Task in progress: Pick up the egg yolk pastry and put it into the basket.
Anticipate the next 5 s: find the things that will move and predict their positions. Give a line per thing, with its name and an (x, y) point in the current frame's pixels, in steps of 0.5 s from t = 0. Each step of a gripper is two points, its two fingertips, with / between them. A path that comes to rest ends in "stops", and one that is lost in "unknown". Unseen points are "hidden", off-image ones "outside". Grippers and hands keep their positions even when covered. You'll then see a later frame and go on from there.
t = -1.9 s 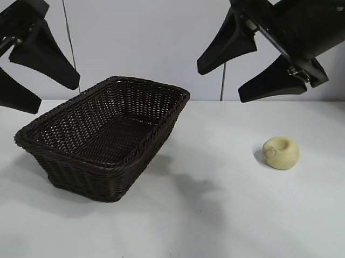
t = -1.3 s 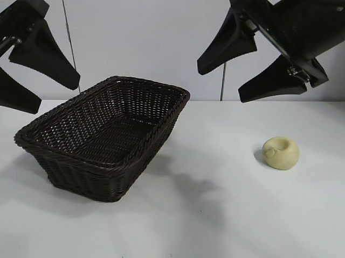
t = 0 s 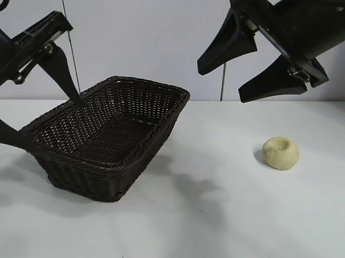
dark brown wicker basket: (103, 138) (103, 138) (103, 138) (103, 138) (110, 140) (132, 135) (142, 129) (143, 132) (144, 137) (144, 153) (143, 154)
robot's left gripper: (30, 145)/(63, 116) (28, 157)/(59, 130) (57, 189)/(85, 164) (69, 186)/(82, 174) (63, 182)/(68, 177) (83, 147)/(89, 144) (62, 134)/(67, 131) (74, 129)/(79, 127) (78, 138)/(82, 136) (77, 149)/(87, 146) (58, 105)/(86, 98)

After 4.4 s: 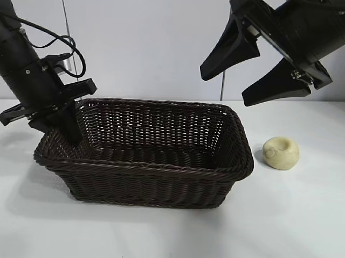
robot's left gripper: (78, 149)/(85, 147) (62, 114)/(90, 107) (3, 95)/(34, 97) outside outside outside stops
robot's right gripper: (208, 83)/(235, 100) (208, 83)/(235, 100) (208, 83)/(235, 100) (208, 83)/(235, 101) (208, 83)/(236, 101) (208, 83)/(236, 101) (208, 83)/(236, 101) (209, 83)/(236, 101) (209, 83)/(236, 102) (219, 89)/(249, 103) (251, 103)/(282, 108)

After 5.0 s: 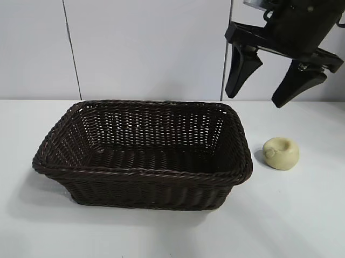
pale yellow egg yolk pastry: (281, 153) (281, 153) (281, 153) (281, 153) (284, 146) (290, 107) (270, 77) (179, 80) (148, 116) (147, 141) (147, 158)
robot's right gripper: (256, 104)/(287, 108) (294, 98)/(326, 104) (280, 125)/(310, 131) (273, 157)/(298, 163) (287, 142)/(288, 142) (301, 79)/(303, 80) (222, 78)/(224, 79) (147, 85)/(149, 86) (146, 145)/(147, 145) (133, 152)/(160, 154) (137, 108)/(169, 110)

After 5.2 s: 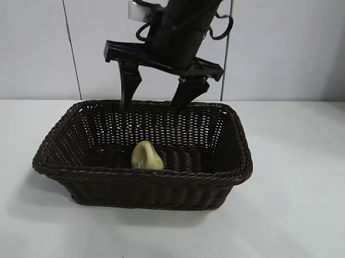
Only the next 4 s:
robot's right gripper: (160, 104)/(191, 103) (231, 92)/(260, 91) (327, 85)/outside (342, 96)/outside outside outside outside stops

